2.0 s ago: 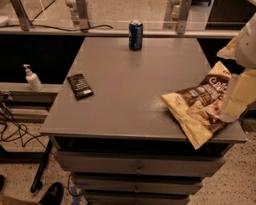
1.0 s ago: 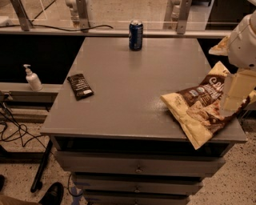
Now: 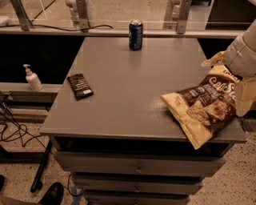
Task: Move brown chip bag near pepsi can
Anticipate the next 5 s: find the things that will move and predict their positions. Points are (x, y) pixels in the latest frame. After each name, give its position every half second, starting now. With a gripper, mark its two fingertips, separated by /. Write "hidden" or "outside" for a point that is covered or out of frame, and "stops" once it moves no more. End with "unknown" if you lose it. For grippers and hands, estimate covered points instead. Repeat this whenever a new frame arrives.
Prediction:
brown chip bag: (208, 102) (208, 103) (208, 103) (209, 101) (210, 94) (206, 84) (201, 75) (195, 62) (190, 54) (187, 53) (180, 49)
robot gripper: (202, 64)/(240, 115) (200, 75)/(234, 116) (198, 86)/(229, 117) (197, 92)/(221, 114) (200, 91)/(209, 100) (199, 79)/(205, 87) (195, 71)/(202, 79) (189, 58)/(197, 65) (184, 53)/(195, 56) (183, 52)/(193, 55) (176, 48)/(186, 51)

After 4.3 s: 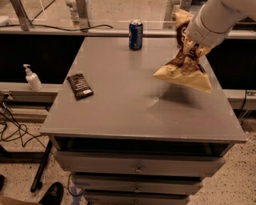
brown chip bag: (190, 55) (182, 50) (174, 46) (167, 38) (160, 26) (159, 24) (161, 24) (160, 29) (159, 34) (159, 36) (160, 37)
robot gripper: (185, 53)/(195, 56) (178, 50)/(188, 52) (172, 46)/(181, 48) (165, 39)/(174, 41) (158, 28)/(167, 30) (157, 27)/(165, 29) (158, 27)/(167, 29) (157, 31)/(166, 33) (156, 36)/(165, 38) (154, 38)/(167, 39) (152, 40)/(168, 40)

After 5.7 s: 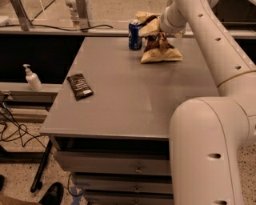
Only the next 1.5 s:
robot gripper: (140, 34)/(179, 38) (149, 18)/(191, 30) (181, 5)/(216, 22) (208, 0)/(233, 17)

